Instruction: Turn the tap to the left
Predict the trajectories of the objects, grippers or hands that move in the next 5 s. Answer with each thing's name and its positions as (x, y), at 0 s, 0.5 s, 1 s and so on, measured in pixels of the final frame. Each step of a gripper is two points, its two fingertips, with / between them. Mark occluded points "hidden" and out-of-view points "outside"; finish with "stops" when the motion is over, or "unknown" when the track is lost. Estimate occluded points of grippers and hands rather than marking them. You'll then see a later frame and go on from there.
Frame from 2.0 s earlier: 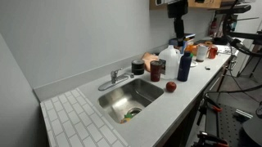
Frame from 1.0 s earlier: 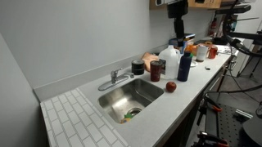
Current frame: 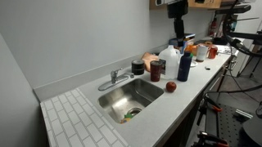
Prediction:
gripper: (179, 40)/(180, 46) (178, 40)/(179, 46) (162, 37)/(161, 42) (157, 38)/(156, 43) (143, 42)/(141, 48) (136, 50)/(132, 57) (139, 61)/(135, 68) (139, 62)/(135, 68) (136, 62)/(132, 68) (133, 66)/(130, 73) (132, 67)/(129, 74)

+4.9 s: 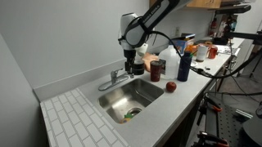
chrome faucet spout: (124, 76) (121, 77) (119, 78) (116, 78) (112, 79) (108, 79) (104, 79) (101, 78) (100, 78) stops
gripper: (132, 67)/(129, 74) (130, 70)/(128, 76) (126, 78)/(126, 84) (124, 78)/(124, 85) (118, 77)/(116, 83) (111, 77)/(109, 84) (106, 77)/(103, 84) (102, 77)/(98, 83) (99, 76)/(95, 82) stops

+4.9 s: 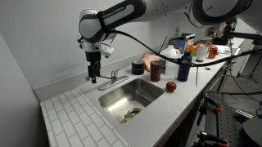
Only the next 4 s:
gripper: (99, 76)/(95, 82) (106, 74)/(103, 80) (116, 67)/(113, 74) (125, 61)/(123, 69) (131, 56)/(128, 64) (134, 53)/(130, 61) stops

